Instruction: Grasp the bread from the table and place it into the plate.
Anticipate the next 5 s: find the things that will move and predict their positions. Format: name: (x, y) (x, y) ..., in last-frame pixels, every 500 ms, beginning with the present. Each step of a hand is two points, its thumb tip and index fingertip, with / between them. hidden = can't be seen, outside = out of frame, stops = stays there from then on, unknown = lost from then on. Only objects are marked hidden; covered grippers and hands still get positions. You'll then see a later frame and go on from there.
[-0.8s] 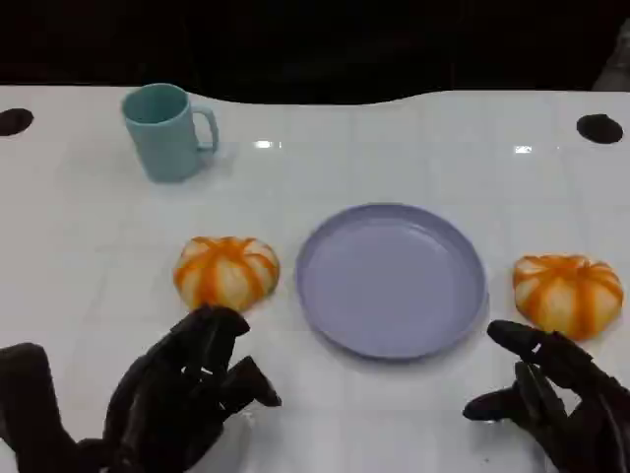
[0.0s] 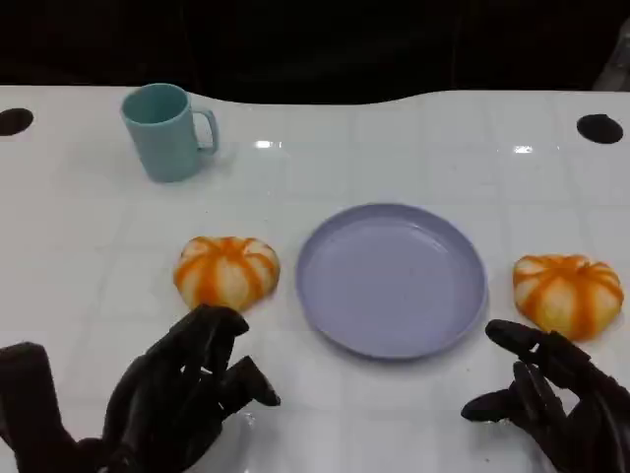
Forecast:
orange striped bread bun: (226, 274) (226, 274) (226, 274) (226, 274) (226, 274) (226, 274) (226, 275) (229, 250) (234, 218) (327, 216) (393, 229)
left robot hand: (278, 402)/(247, 328) (265, 380)/(257, 306) (255, 341)/(266, 250) (245, 324)/(272, 211) (245, 315)/(278, 222) (243, 311)/(266, 237) (242, 305)/(259, 244) (243, 280)/(259, 223) (245, 250)/(260, 194) (327, 249)/(354, 197) (386, 261)/(423, 214)

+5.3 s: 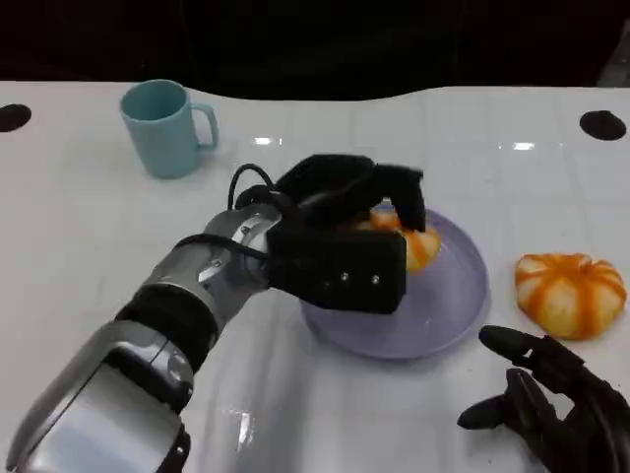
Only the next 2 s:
orange striped bread bun: (389, 243) (396, 276) (396, 305) stops
left robot hand: (383, 274)/(420, 232) (379, 271)/(418, 205) (371, 241)/(393, 176) (322, 251)/(322, 184) (296, 338)/(265, 268)

